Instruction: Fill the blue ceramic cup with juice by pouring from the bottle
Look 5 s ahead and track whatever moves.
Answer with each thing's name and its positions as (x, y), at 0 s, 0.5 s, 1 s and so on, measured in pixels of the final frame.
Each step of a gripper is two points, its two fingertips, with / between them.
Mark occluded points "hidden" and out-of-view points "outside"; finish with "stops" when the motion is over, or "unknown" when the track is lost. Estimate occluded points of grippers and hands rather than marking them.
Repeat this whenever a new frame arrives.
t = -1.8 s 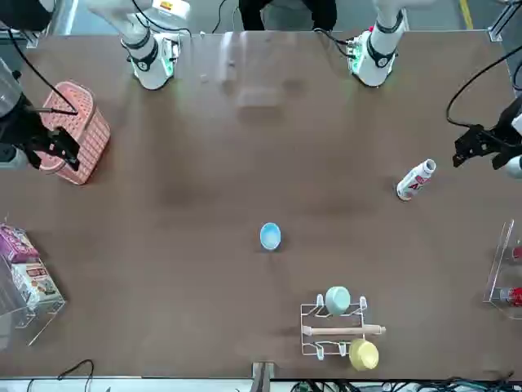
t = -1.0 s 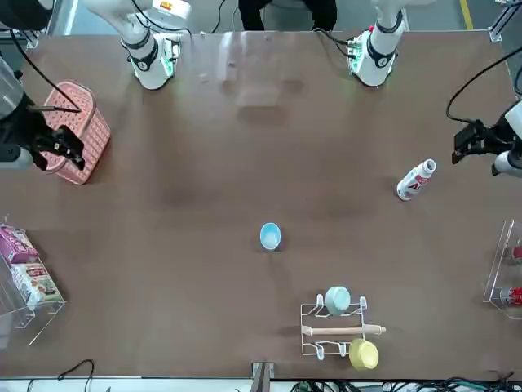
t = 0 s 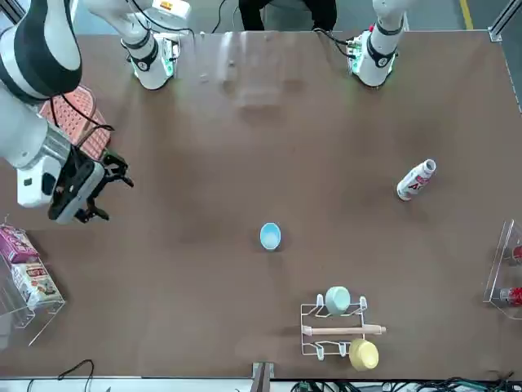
white drink bottle with red label: (416, 180) (416, 180) (416, 180) (416, 180) (416, 180) (416, 180) (416, 180) (416, 181) (416, 181) (414, 183) (405, 191)
left gripper: (133, 185)/(108, 219) (164, 207)/(149, 243) (194, 227)/(181, 262) (223, 233)/(211, 266) (241, 233)/(231, 265) (249, 229)/(241, 261) (255, 226)/(248, 257) (259, 226)/(252, 257) (261, 228)/(254, 259) (264, 228)/(257, 258) (268, 226)/(261, 256)
right gripper: outside (498, 152)/(507, 191) (485, 151)/(492, 189) (463, 154)/(467, 188) (442, 162)/(443, 194) (429, 167)/(428, 198) (420, 169)/(418, 198) (414, 171)/(413, 198) (412, 174)/(411, 196) (409, 177)/(408, 197) (399, 184)/(398, 204)

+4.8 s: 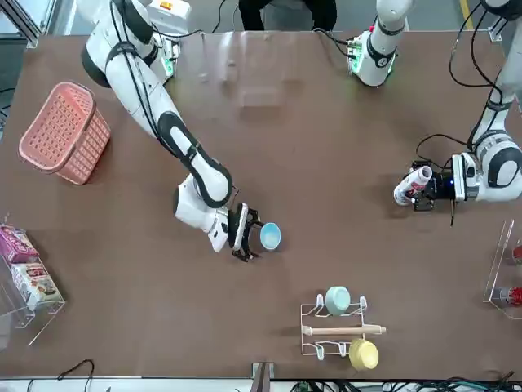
white drink bottle with red label: (412, 186) (394, 198) (376, 210) (359, 220) (344, 228) (328, 235) (319, 239) (313, 240) (307, 241) stops
right gripper: (406, 180)/(405, 199) (388, 190)/(388, 211) (370, 200)/(371, 223) (353, 209)/(354, 232) (337, 216)/(339, 240) (321, 223)/(324, 247) (311, 227)/(315, 251) (306, 229)/(310, 252) (300, 230)/(304, 253) stops

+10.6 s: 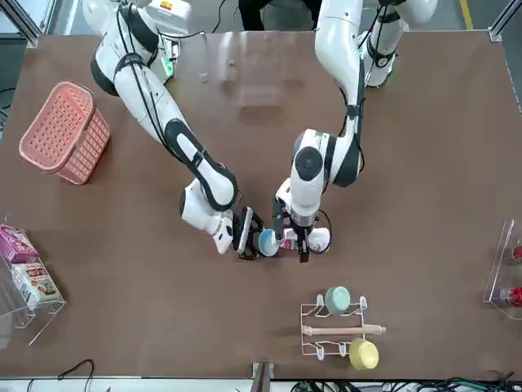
white drink bottle with red label: (303, 238) (299, 239) (302, 248) (315, 251) (337, 246) (367, 232) (398, 221) (427, 212) (435, 205) (438, 199) (441, 193)
left gripper: (272, 232)/(268, 256) (272, 231)/(267, 256) (272, 230)/(266, 257) (271, 229)/(264, 259) (269, 229)/(262, 260) (265, 230)/(257, 261) (242, 240)/(233, 271) (196, 258)/(186, 292) (173, 262)/(160, 296) (155, 264)/(139, 296) (138, 265)/(118, 296)
right gripper: (293, 228)/(297, 252) (289, 229)/(294, 252) (291, 238)/(297, 260) (306, 240)/(312, 263) (330, 234)/(336, 259) (360, 219)/(366, 245) (392, 208)/(397, 235) (421, 200)/(425, 226) (430, 195)/(432, 219) (432, 190)/(435, 213) (435, 185)/(437, 207)

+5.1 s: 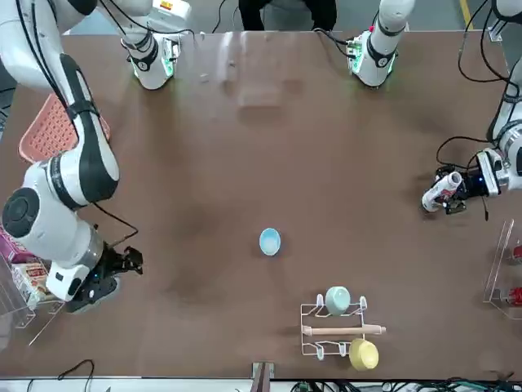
left gripper: (135, 265)/(114, 296) (109, 241)/(88, 272) (78, 218)/(54, 248) (57, 200)/(29, 228) (49, 172)/(22, 203) (48, 163)/(22, 194) (55, 157)/(29, 187) stops
right gripper: (436, 184)/(437, 206) (435, 184)/(437, 206) (435, 181)/(436, 208) (433, 180)/(440, 212) (440, 177)/(448, 208) (445, 176)/(452, 207) (456, 173)/(466, 205) (484, 167)/(495, 199) (491, 171)/(502, 210) (467, 183)/(480, 225) (458, 182)/(471, 221)

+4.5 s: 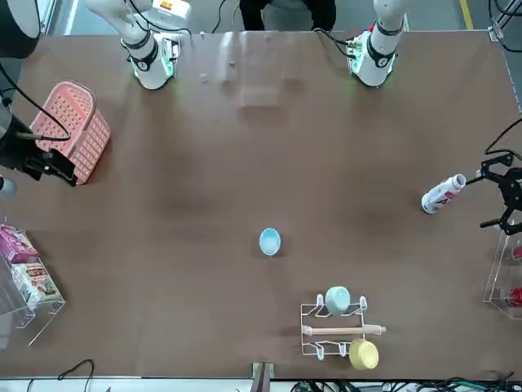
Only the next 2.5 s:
right gripper: (467, 183)/(480, 225) (458, 182)/(471, 221) (450, 182)/(462, 217) (448, 176)/(461, 209) (456, 164)/(471, 196) (461, 157)/(477, 188)

